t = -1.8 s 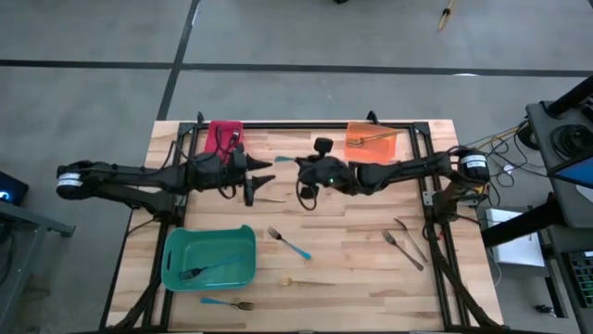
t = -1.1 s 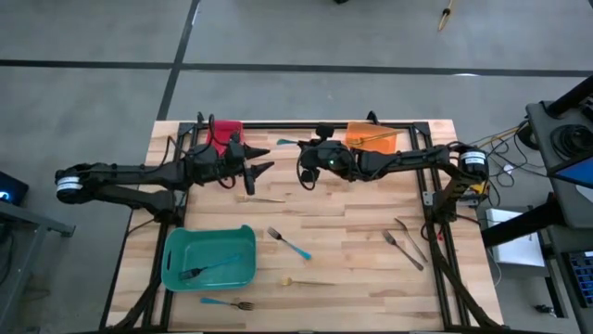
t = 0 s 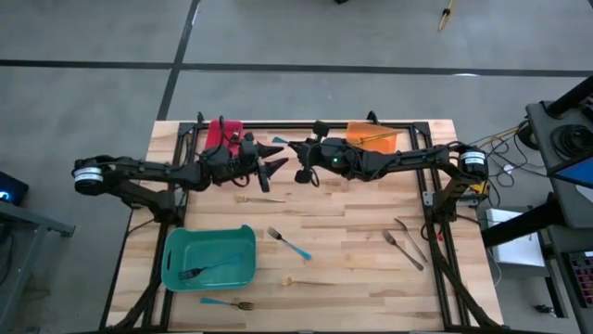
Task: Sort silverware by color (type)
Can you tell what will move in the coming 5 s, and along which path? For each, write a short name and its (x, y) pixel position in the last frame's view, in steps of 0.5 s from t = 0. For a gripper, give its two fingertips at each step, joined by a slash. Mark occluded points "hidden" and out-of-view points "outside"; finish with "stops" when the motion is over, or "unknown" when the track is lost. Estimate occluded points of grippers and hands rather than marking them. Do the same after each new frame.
blue-handled fork: (294, 146) (294, 146) (291, 158) (288, 170) (285, 183) (285, 183) (285, 183) (286, 182) (286, 180) (286, 170) (255, 183)
robot's left gripper: (284, 149)/(288, 158) (286, 145)/(289, 154) (284, 143)/(286, 146) (285, 144)/(285, 144) (284, 150)/(284, 150) (289, 161)/(289, 161) (291, 177)/(291, 177) (291, 179)/(292, 185) (288, 181)/(289, 184) (290, 170)/(290, 170) (261, 178)/(261, 178)
robot's right gripper: (290, 143)/(290, 142) (289, 143)/(289, 143) (288, 147)/(288, 147) (289, 148)/(290, 147) (294, 150)/(296, 143) (320, 140)/(322, 135) (326, 136)/(328, 132) stops

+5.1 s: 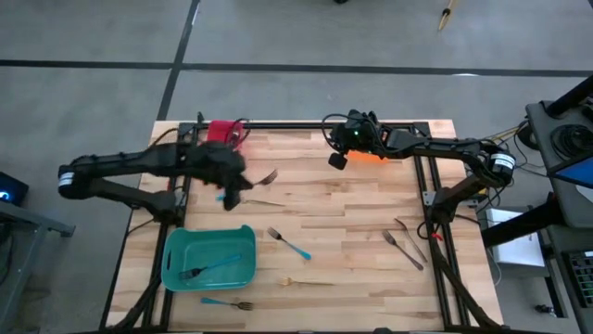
blue-handled fork: (247, 186) (221, 234) (213, 246) (214, 248) (216, 247) (218, 247) stops
robot's left gripper: (253, 186)/(253, 186) (221, 234)/(221, 234) (215, 247)/(215, 247) (219, 250)/(219, 250) (220, 249)/(220, 249) (216, 246)/(216, 248) (216, 234)/(215, 237) (237, 196)/(237, 196) (256, 180)/(256, 180) (270, 161)/(270, 161) (268, 150)/(268, 150)
robot's right gripper: (327, 138)/(329, 135) (321, 133)/(322, 130) (321, 114)/(322, 110) (326, 111)/(327, 108) (325, 111)/(327, 108) (325, 111)/(327, 108) (325, 118)/(326, 116) (333, 153)/(334, 151) (349, 186)/(350, 184) (382, 229)/(384, 227) (400, 250)/(403, 246)

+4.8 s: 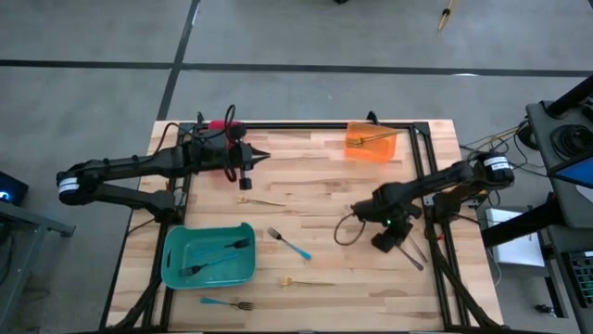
dark silver fork: (402, 250) (401, 250) (400, 251) (398, 251) (388, 252) (379, 253) stops
robot's left gripper: (270, 155)/(270, 155) (268, 150)/(268, 150) (268, 150)/(268, 150) (268, 150)/(268, 150) (268, 150)/(268, 150) (268, 150)/(268, 150) (268, 149)/(268, 149) (268, 150)/(268, 150) (279, 153)/(279, 153) (286, 150)/(286, 150) (289, 160)/(289, 160)
robot's right gripper: (401, 245)/(402, 243) (394, 248)/(399, 241) (384, 248)/(391, 241) (383, 244)/(386, 240) (373, 241)/(374, 241) (364, 227)/(364, 227) (338, 196)/(338, 196) (314, 166)/(314, 166) (312, 158)/(312, 158) (314, 174)/(314, 174) (324, 215)/(324, 215)

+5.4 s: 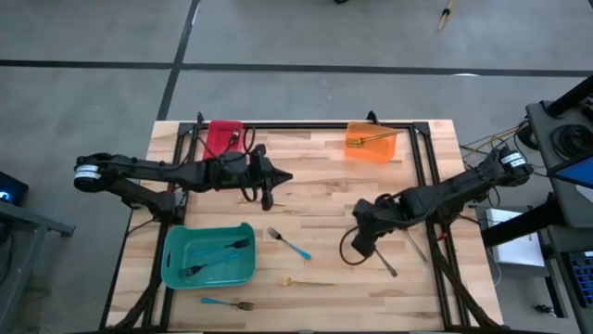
dark silver fork: (379, 253) (379, 253) (379, 253) (379, 253) (380, 252) (349, 226) (313, 186) (302, 176) (294, 169) (294, 171) (292, 180)
robot's left gripper: (292, 176)/(292, 176) (290, 175)/(290, 175) (284, 169)/(284, 169) (279, 160)/(279, 160) (279, 160)/(279, 160) (279, 160)/(279, 160) (282, 165)/(282, 166) (286, 172)/(288, 180) (294, 169)/(297, 177) (298, 170)/(298, 170) (295, 182)/(295, 182)
robot's right gripper: (359, 235)/(359, 235) (377, 245)/(381, 242) (371, 249)/(380, 244) (374, 253)/(382, 246) (376, 249)/(376, 248) (346, 223)/(346, 223) (311, 183)/(311, 183) (295, 168)/(295, 168) (295, 162)/(295, 162) (295, 162)/(295, 162) (295, 177)/(296, 169)

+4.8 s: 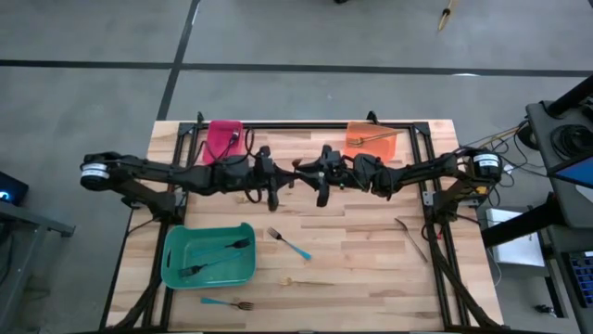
dark silver fork: (294, 173) (289, 189) (289, 189) (289, 186) (291, 170) (290, 165) (290, 165) (289, 165) hidden hidden hidden
robot's left gripper: (298, 176)/(298, 176) (292, 193)/(292, 193) (292, 193)/(292, 193) (292, 187)/(293, 188) (284, 157)/(288, 168) (289, 152)/(294, 161) (294, 157)/(295, 160) (295, 160)/(295, 160) (275, 146)/(275, 146) (225, 125)/(225, 125) (218, 127)/(218, 127)
robot's right gripper: (294, 171)/(295, 167) (295, 186)/(293, 176) (290, 183)/(290, 177) (290, 175)/(290, 175) (296, 152)/(296, 152) (294, 151)/(294, 151) (294, 151)/(294, 151) (293, 152)/(295, 149) (301, 145)/(307, 138) (318, 133)/(324, 126) (330, 128)/(335, 122)

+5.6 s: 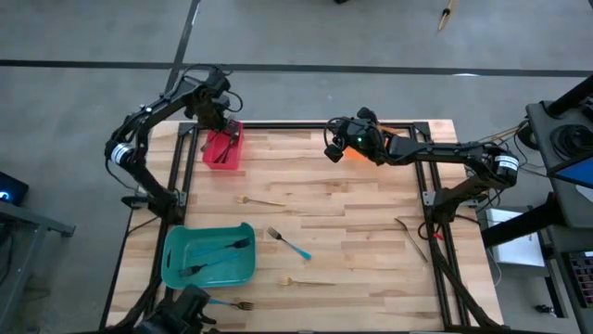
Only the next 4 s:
dark silver fork: (216, 137) (219, 141) (223, 145) (225, 148) (224, 148) hidden hidden hidden (225, 147)
robot's left gripper: (221, 132)/(221, 132) (222, 141)/(222, 141) (220, 139)/(221, 140) (232, 140)/(233, 141) (265, 151)/(265, 152) (260, 162)/(261, 164) (260, 162)/(260, 164) (255, 164)/(256, 166) (248, 168)/(248, 169)
robot's right gripper: (330, 128)/(335, 122) (330, 128)/(335, 122) (330, 128)/(335, 122) (331, 129)/(335, 123) (317, 163)/(320, 159) (321, 209)/(324, 205) (309, 223)/(312, 218) (294, 239)/(296, 232) (285, 242)/(287, 236)

